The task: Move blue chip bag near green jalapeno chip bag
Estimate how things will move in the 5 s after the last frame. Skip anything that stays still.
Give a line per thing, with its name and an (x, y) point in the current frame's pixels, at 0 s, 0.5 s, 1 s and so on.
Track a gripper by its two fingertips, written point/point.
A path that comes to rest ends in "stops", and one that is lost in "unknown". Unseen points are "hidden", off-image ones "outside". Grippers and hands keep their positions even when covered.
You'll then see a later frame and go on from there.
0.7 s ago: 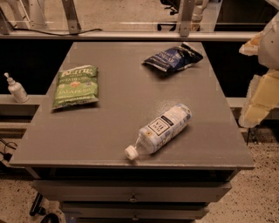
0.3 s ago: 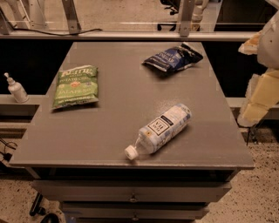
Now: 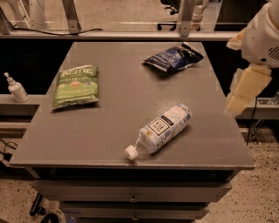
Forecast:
blue chip bag: (173, 58) (173, 58) (173, 58) (173, 58) (173, 58) (171, 57) (168, 56) (166, 56) (159, 53) (148, 53) (132, 57)
robot gripper: (227, 114)/(227, 45) (209, 98)/(216, 39) (195, 88)/(206, 38) (182, 81)/(198, 39) (170, 76)/(188, 38) (167, 70)/(179, 46) (167, 63)/(175, 48) (169, 56)/(173, 49) (164, 50)/(167, 46) (153, 48)/(156, 45) (138, 52)/(141, 47)

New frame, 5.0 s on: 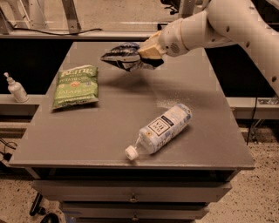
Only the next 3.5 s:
blue chip bag: (132, 57) (116, 68) (100, 76) (90, 80) (88, 82) (89, 83) stops
green jalapeno chip bag: (76, 87) (76, 87) (76, 87) (72, 86) stops
robot gripper: (138, 52)/(141, 47) (122, 62)/(124, 57) (107, 71)/(109, 66) (97, 75)/(99, 70) (96, 82)/(99, 64) (99, 89)/(102, 53) (115, 87)/(116, 40) (129, 82)/(129, 30)

